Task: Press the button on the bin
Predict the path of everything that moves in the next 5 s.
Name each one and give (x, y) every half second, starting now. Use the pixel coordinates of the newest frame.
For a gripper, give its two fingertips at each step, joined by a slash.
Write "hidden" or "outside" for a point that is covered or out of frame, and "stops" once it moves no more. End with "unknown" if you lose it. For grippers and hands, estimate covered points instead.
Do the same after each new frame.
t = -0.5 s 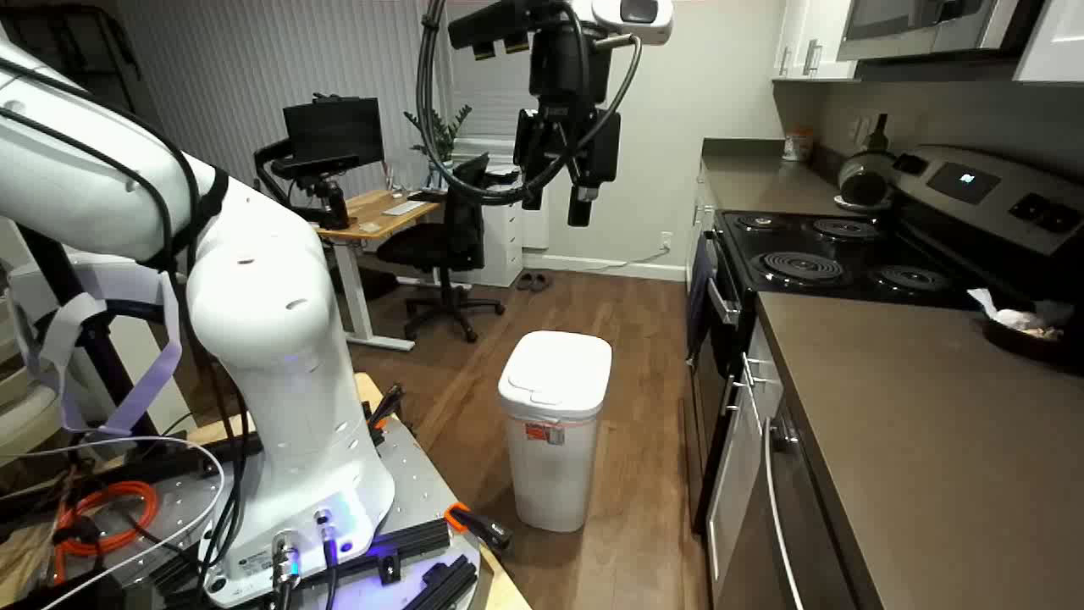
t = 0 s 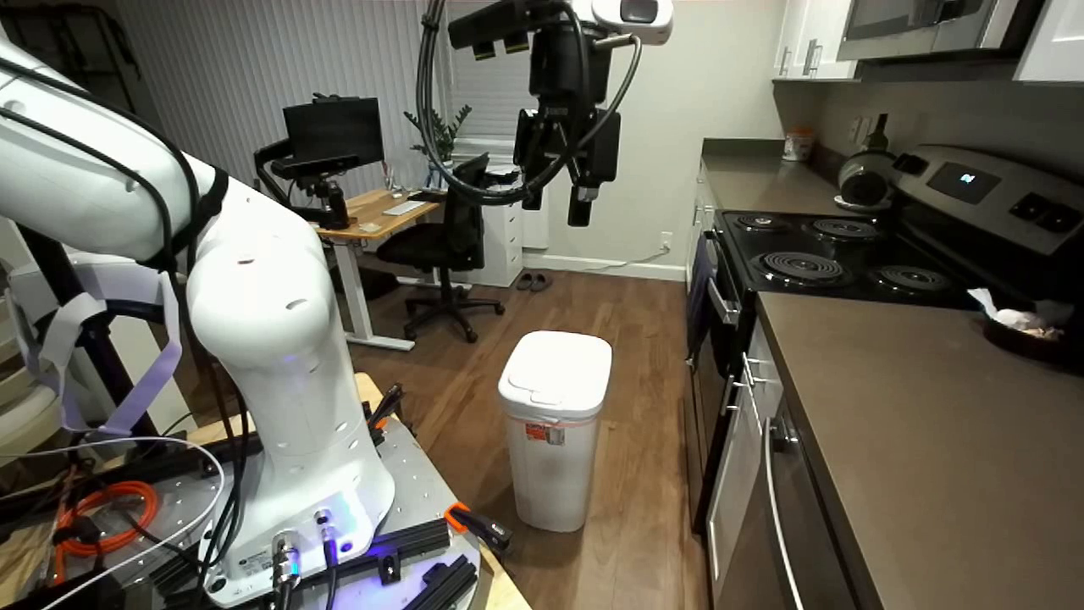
gripper: (576, 225)/(534, 212) (576, 225)/(534, 212) (577, 225)/(534, 211) (600, 223)/(553, 214) (616, 233)/(569, 229) (621, 247)/(578, 245) (619, 259)/(580, 257) (610, 281)/(574, 278) (606, 305)/(572, 301) (609, 330)/(576, 325) (605, 352)/(574, 346)

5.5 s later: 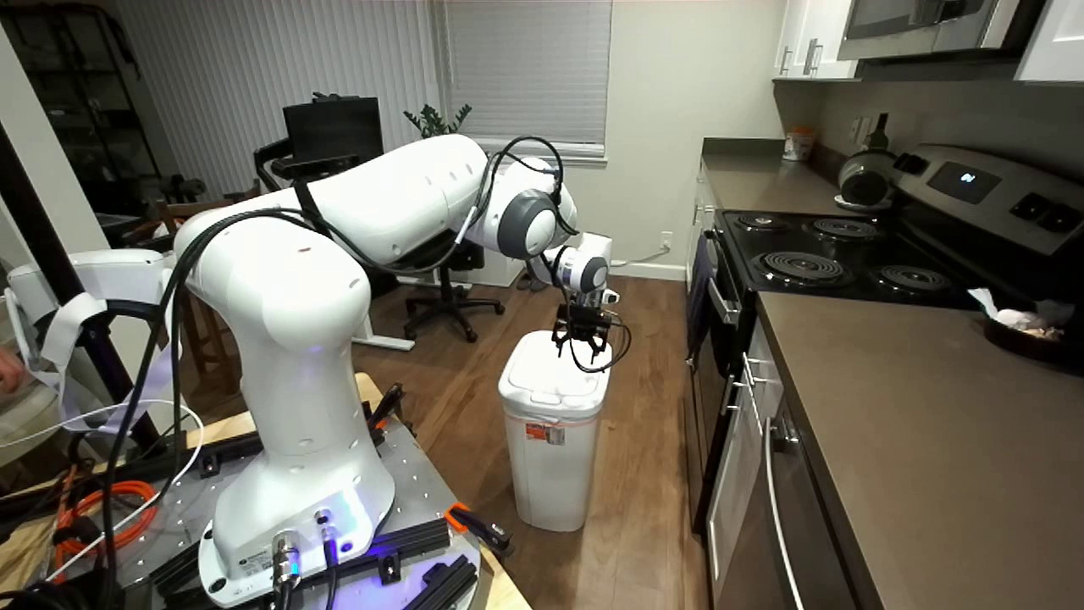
white bin lid: (556, 368) (556, 368) (556, 368) (556, 368) (556, 368) (556, 361) (557, 349) (557, 338) (564, 310) stops
gripper: (591, 363)/(561, 357) (576, 380)/(555, 376) (568, 388)/(557, 385) (567, 385)/(559, 383) (564, 384)/(559, 383) (557, 397)/(552, 396) (558, 403)/(546, 399) (550, 403)/(550, 403) (555, 386)/(555, 385) (564, 366)/(555, 363) (591, 341)/(564, 334)

